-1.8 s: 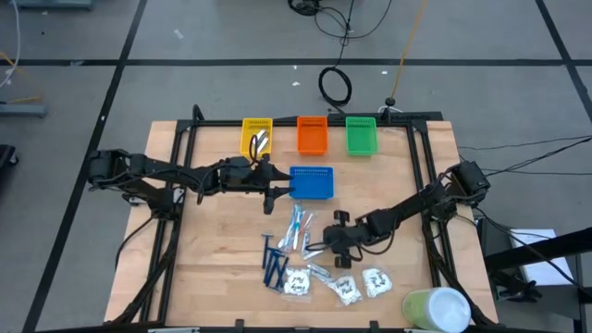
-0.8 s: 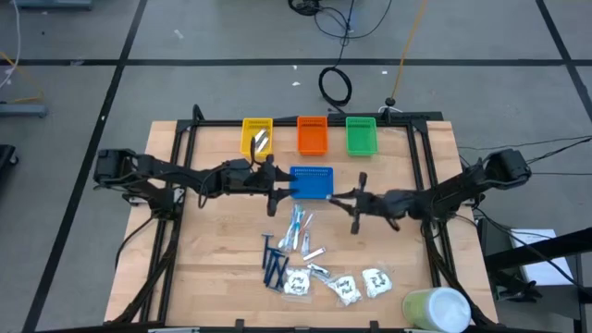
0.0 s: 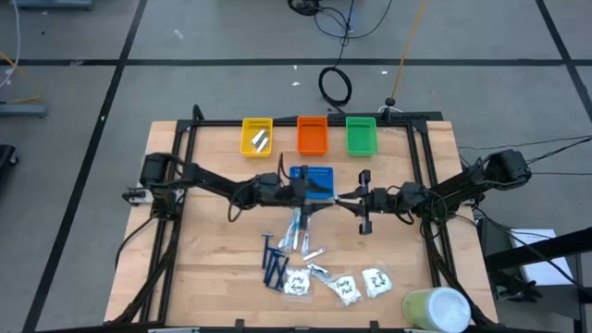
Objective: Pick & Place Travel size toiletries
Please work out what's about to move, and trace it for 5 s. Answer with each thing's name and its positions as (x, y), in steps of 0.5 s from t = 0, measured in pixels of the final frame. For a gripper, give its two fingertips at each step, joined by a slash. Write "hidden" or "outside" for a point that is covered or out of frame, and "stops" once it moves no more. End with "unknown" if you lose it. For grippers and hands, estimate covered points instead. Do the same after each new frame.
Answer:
small white toothpaste tube: (337, 198) (337, 198) (337, 199) (328, 194) (319, 189) (295, 174) (264, 151) (258, 141) stops
robot's left gripper: (334, 193)/(334, 205) (342, 196)/(343, 208) (343, 199)/(343, 205) (342, 201)/(342, 203) (338, 201)/(338, 203) (292, 175)/(293, 176) (260, 142)/(260, 143) (257, 139)/(258, 139) (257, 138)/(264, 141) (277, 151)/(281, 160) (281, 154)/(284, 165)
robot's right gripper: (336, 201)/(336, 198) (336, 203)/(336, 200) (336, 203)/(336, 200) (336, 204)/(335, 199) (340, 207)/(341, 187) (351, 199)/(355, 182) (355, 203)/(357, 188) (355, 200)/(357, 186) (355, 200)/(357, 186) (343, 220)/(343, 205) (325, 258)/(321, 244)

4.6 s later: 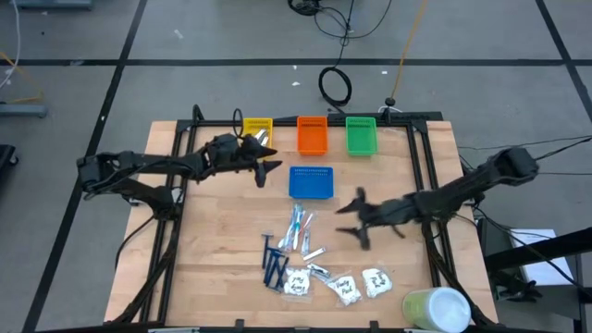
small white toothpaste tube: (314, 253) (314, 254) (314, 254) (317, 244) (324, 216) (329, 200) (329, 203) (329, 203) (323, 195) (315, 185) (302, 173)
robot's left gripper: (279, 152)/(283, 162) (281, 155)/(284, 165) (282, 158)/(285, 169) (282, 159)/(285, 169) (285, 162)/(287, 173) (298, 176)/(298, 191) (326, 198)/(324, 214) (336, 196)/(335, 212) (336, 202)/(336, 205) (332, 195)/(332, 198) (308, 170)/(309, 173)
robot's right gripper: (335, 230)/(334, 215) (323, 260)/(319, 245) (322, 255)/(320, 246) (325, 247)/(324, 245) (329, 209)/(329, 206) (334, 208)/(334, 205) (332, 206)/(332, 203) (332, 207)/(332, 204) (332, 206)/(332, 203) (329, 205)/(331, 189) (344, 199)/(347, 182)

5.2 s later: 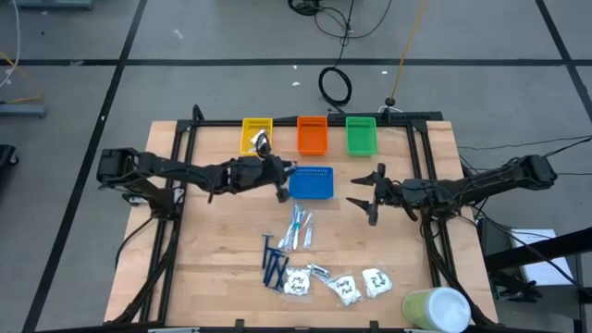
small white toothpaste tube: (292, 166) (265, 136) (263, 136) stops
small white toothpaste tube: (308, 237) (308, 237) (308, 237) (308, 237) (308, 237) (308, 237) (312, 237) (328, 240) (338, 240) (338, 240) (331, 236)
robot's left gripper: (297, 163)/(298, 166) (268, 135)/(270, 136) (253, 132)/(258, 134) (254, 133)/(263, 136) (276, 152)/(280, 162) (279, 159)/(281, 171) stops
robot's right gripper: (346, 198)/(350, 182) (347, 198)/(350, 182) (347, 198)/(350, 182) (347, 198)/(350, 182) (330, 223)/(330, 207) (310, 249)/(306, 234) (312, 242)/(308, 227) (326, 250)/(321, 235) (344, 242)/(341, 227) (348, 241)/(346, 233) (342, 238)/(341, 236)

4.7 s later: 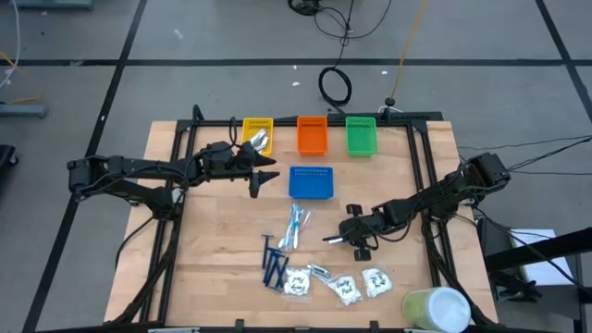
small white toothpaste tube: (338, 240) (327, 233) (327, 221) (329, 211) (331, 203) (331, 203) (330, 203) (305, 179) (280, 156) (260, 137) (259, 138)
robot's left gripper: (277, 162)/(280, 173) (277, 162)/(280, 173) (288, 176)/(288, 189) (311, 194)/(310, 210) (332, 198)/(331, 214) (335, 200)/(334, 213) (335, 204)/(334, 207) (311, 175)/(312, 178) (261, 133)/(263, 134) (255, 133)/(259, 135) (261, 135)/(268, 140)
robot's right gripper: (347, 238)/(347, 236) (330, 233)/(329, 230) (321, 205)/(320, 202) (329, 206)/(329, 203) (329, 206)/(328, 203) (329, 206)/(328, 203) (327, 208)/(327, 199) (332, 201)/(334, 181) (338, 200)/(340, 180) (338, 200)/(340, 180) (336, 204)/(338, 185)

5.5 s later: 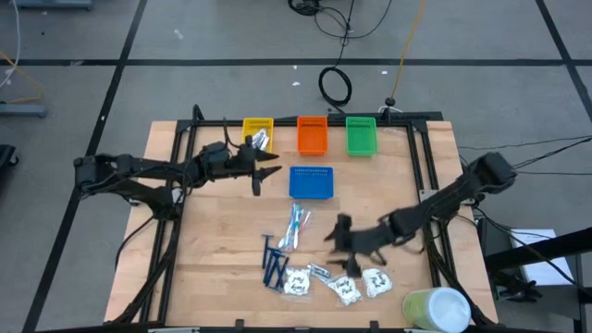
small white toothpaste tube: (322, 277) (321, 275) (318, 256) hidden hidden hidden (320, 228) (322, 225) (326, 220) (330, 216) (330, 216)
small white toothpaste tube: (318, 270) (317, 269) (314, 252) (311, 236) stops
robot's left gripper: (280, 157)/(282, 167) (278, 154)/(282, 163) (280, 165)/(283, 173) (279, 168)/(282, 176) (279, 168)/(282, 177) (279, 168)/(282, 177) (279, 169)/(282, 177) (279, 169)/(282, 177) (301, 192)/(301, 203) (326, 204)/(325, 217) (326, 213)/(324, 225)
robot's right gripper: (326, 262)/(324, 241) (320, 280)/(318, 261) (322, 259)/(323, 240) (327, 246)/(327, 227) (329, 237)/(328, 219) (335, 237)/(334, 226) (333, 235)/(333, 233) (323, 228)/(323, 226) (328, 208)/(328, 206) (330, 217)/(329, 215) (329, 217)/(329, 214)

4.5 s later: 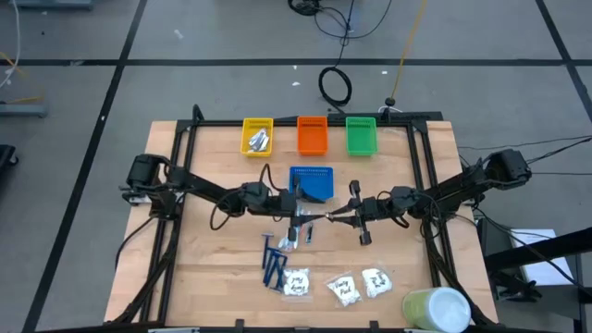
small white toothpaste tube: (330, 216) (330, 216) (329, 216) (329, 216) (313, 194) (286, 160) (262, 135) stops
small white toothpaste tube: (310, 233) (310, 233) (310, 233) (310, 233) (310, 233) (310, 233) (310, 233) (312, 235) (316, 241) (320, 247) (327, 252)
robot's left gripper: (326, 204)/(325, 217) (326, 213)/(324, 225) (333, 210)/(331, 223) (334, 214)/(334, 220) (330, 207)/(330, 210) (283, 146)/(285, 148) (261, 131)/(264, 133) (262, 131)/(273, 139) (281, 148)/(289, 159) (283, 154)/(291, 165) (283, 155)/(290, 166)
robot's right gripper: (330, 217)/(329, 215) (329, 217)/(329, 214) (329, 216)/(329, 214) (329, 217)/(329, 215) (330, 222)/(328, 208) (339, 213)/(339, 197) (339, 213)/(339, 197) (335, 223)/(334, 207) (310, 240)/(308, 226) (318, 248)/(316, 236) (328, 258)/(322, 246)

